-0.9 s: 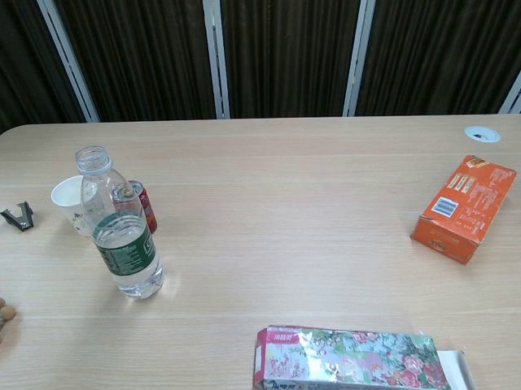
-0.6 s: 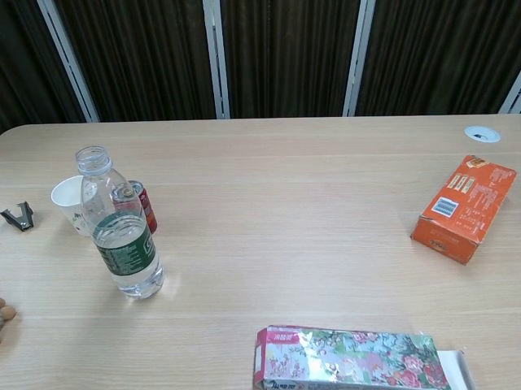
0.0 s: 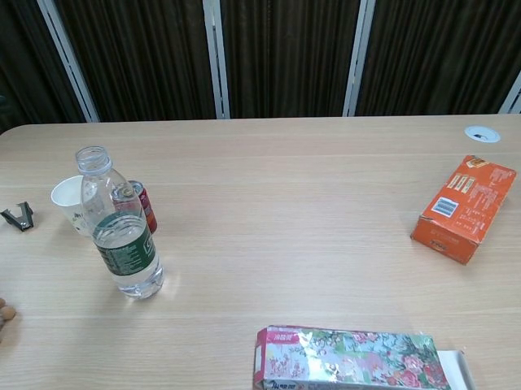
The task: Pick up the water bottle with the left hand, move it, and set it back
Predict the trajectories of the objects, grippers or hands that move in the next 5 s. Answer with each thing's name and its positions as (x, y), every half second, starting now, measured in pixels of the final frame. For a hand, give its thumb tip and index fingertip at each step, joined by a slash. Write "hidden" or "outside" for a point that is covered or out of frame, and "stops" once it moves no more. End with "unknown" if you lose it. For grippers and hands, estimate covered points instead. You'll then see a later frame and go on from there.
clear water bottle with green label: (121, 227) (121, 227) (121, 227) (121, 227) (125, 224) (126, 208) (57, 162) (0, 126) hidden (0, 153) (0, 152)
left robot hand: outside (79, 228)/(92, 137) (131, 236)/(142, 156) (148, 244)/(161, 172) (157, 248)/(173, 192) (157, 221)/(173, 208) (73, 153)/(93, 158) (2, 101)/(28, 114) outside (27, 179)/(36, 166) (20, 175)/(28, 160)

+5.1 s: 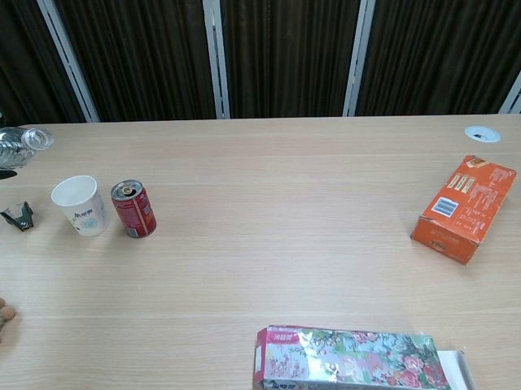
clear water bottle with green label: (0, 151) (0, 149) (0, 145) (0, 141) (0, 140) (3, 131) (26, 111) (107, 119) (183, 191) (185, 219) (177, 222)
left robot hand: (17, 173)/(24, 158) (20, 172)/(34, 146) (14, 167)/(31, 140) (11, 164)/(30, 136) (13, 163)/(26, 136) (23, 152)/(32, 133) (57, 128)/(69, 125) (142, 126)/(160, 133) (216, 206)/(225, 202) (217, 236)/(229, 222) (202, 235)/(211, 160)

